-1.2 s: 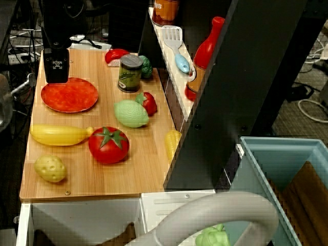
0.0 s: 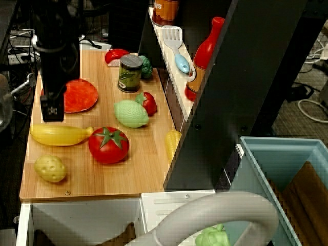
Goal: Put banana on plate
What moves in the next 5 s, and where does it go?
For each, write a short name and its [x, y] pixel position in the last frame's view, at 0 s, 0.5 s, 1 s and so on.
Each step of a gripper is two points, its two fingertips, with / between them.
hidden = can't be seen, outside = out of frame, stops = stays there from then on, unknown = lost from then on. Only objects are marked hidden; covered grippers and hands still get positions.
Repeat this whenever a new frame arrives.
yellow banana: [60, 135] [60, 135] [60, 135] [60, 135] [60, 135] [59, 133] [58, 130] [58, 120] [61, 84] [63, 67] [65, 62]
black robot gripper: [53, 120]/[57, 97] [55, 122]/[59, 99] [57, 123]/[61, 100] [53, 127]/[57, 103] [48, 131]/[53, 107] [49, 136]/[54, 113] [50, 140]/[54, 118] [52, 136]/[55, 116] [58, 97]/[60, 81] [61, 79]/[63, 64] [62, 74]/[65, 60]

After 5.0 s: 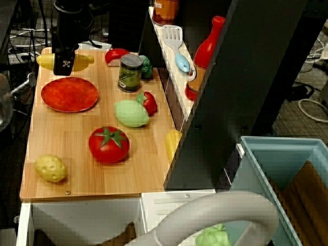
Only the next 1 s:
yellow banana: [65, 62] [66, 83] [75, 95]
black robot gripper: [62, 74]/[65, 60] [60, 82]/[63, 65] [60, 85]/[64, 65]

